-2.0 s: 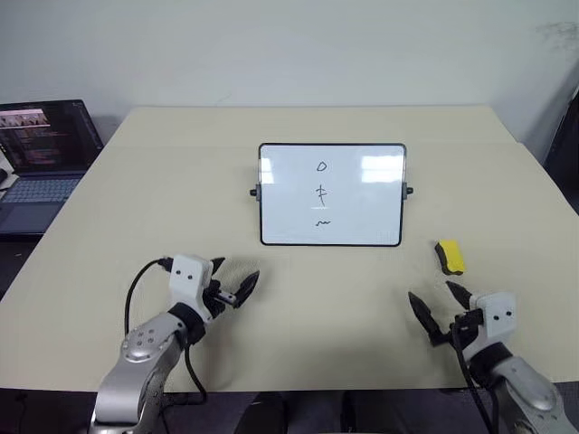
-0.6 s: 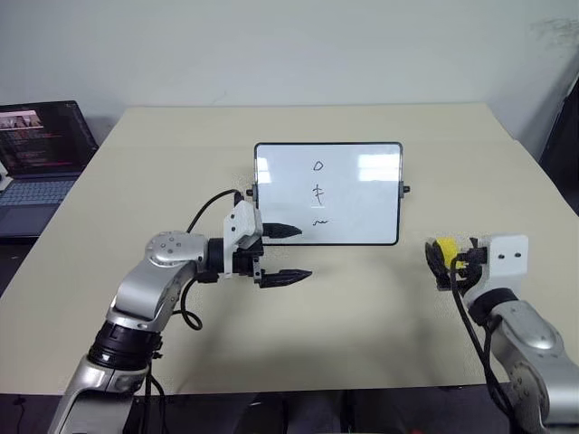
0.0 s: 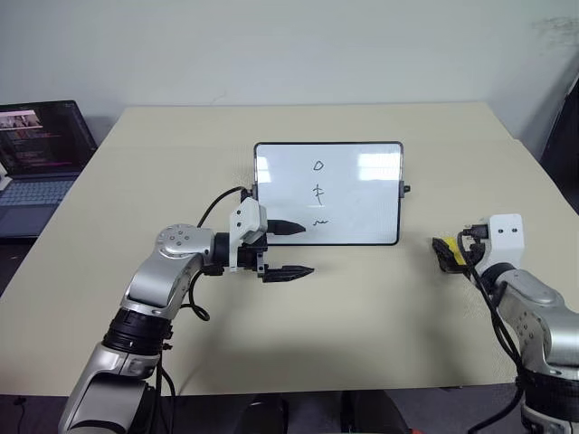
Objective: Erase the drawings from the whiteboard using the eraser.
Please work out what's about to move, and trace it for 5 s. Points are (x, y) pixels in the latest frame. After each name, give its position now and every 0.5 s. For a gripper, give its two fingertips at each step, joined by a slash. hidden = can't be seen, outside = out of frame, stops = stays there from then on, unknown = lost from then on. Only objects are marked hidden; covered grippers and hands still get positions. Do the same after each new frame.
yellow and black eraser: (448, 256) (448, 256) (445, 252) (429, 235) (396, 205) (354, 163) (322, 155) (310, 159) (313, 155) (304, 174) (316, 162)
left gripper: (307, 230)/(315, 269) (304, 233)/(314, 273) (300, 230)/(311, 268) (285, 204)/(303, 236) (271, 175)/(296, 203) (252, 180)/(278, 205) (247, 191)/(272, 216) (243, 191)/(269, 215) (243, 181)/(270, 203) (242, 184)/(268, 205) (239, 184)/(264, 206)
right gripper: (432, 238)/(467, 231) (431, 238)/(463, 233) (427, 237)/(454, 234) (412, 224)/(436, 218) (379, 200)/(401, 192) (340, 160)/(358, 150) (311, 154)/(328, 144) (301, 160)/(317, 148) (304, 156)/(320, 145) (293, 177)/(308, 163) (305, 164)/(322, 151)

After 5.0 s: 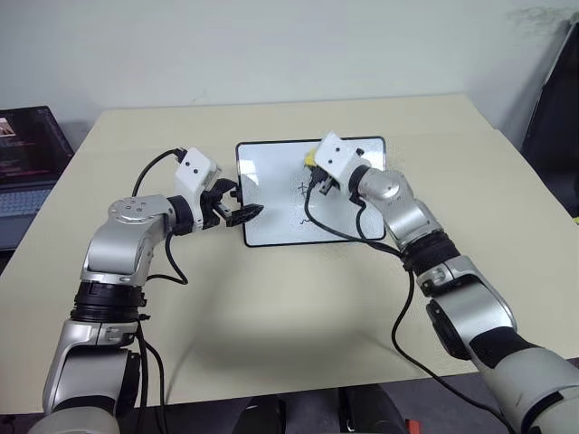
yellow and black eraser: (316, 162) (318, 160) (332, 180) (348, 204) (335, 209) (316, 188) (309, 178) (314, 154) (313, 187) (318, 204) (331, 201)
left gripper: (239, 184)/(264, 206) (239, 184)/(264, 206) (238, 191)/(263, 213) (236, 199)/(261, 222) (239, 198)/(265, 220) (246, 196)/(271, 220) (245, 194)/(270, 217) (236, 190)/(261, 211) (236, 190)/(262, 211) (238, 190)/(264, 211) (241, 189)/(267, 211)
right gripper: (305, 164)/(322, 151) (308, 162)/(325, 149) (319, 180)/(336, 168) (333, 203)/(349, 191) (321, 208)/(336, 195) (304, 189)/(318, 175) (298, 180)/(311, 166) (302, 155)/(317, 141) (302, 191)/(313, 175) (305, 208)/(315, 193) (315, 202)/(328, 188)

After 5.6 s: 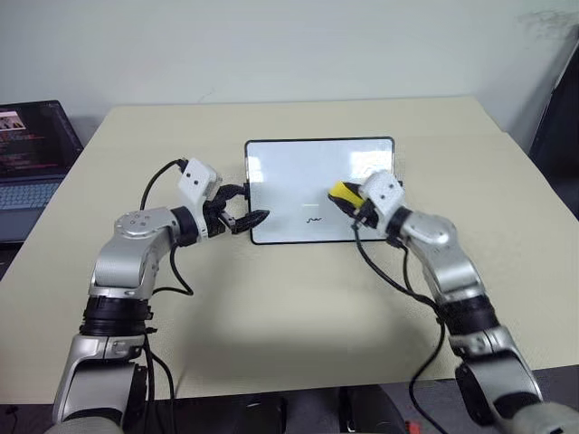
yellow and black eraser: (347, 197) (352, 219) (324, 207) (309, 217) (313, 211) (316, 203) (326, 235) (369, 240) (417, 249) (447, 254) (452, 258)
left gripper: (246, 189)/(271, 212) (249, 210)/(270, 237) (251, 215)/(271, 244) (254, 213)/(273, 243) (254, 213)/(273, 243) (255, 213)/(274, 243) (264, 216)/(281, 247) (285, 221)/(297, 258) (322, 229)/(327, 270) (347, 239)/(348, 281) (322, 227)/(333, 262)
right gripper: (327, 194)/(343, 183) (336, 218)/(348, 204) (312, 209)/(318, 193) (297, 222)/(302, 205) (301, 215)/(306, 199) (303, 206)/(309, 190) (313, 238)/(320, 223) (354, 238)/(371, 228) (403, 243)/(425, 237) (433, 245)/(457, 239) (436, 243)/(470, 236)

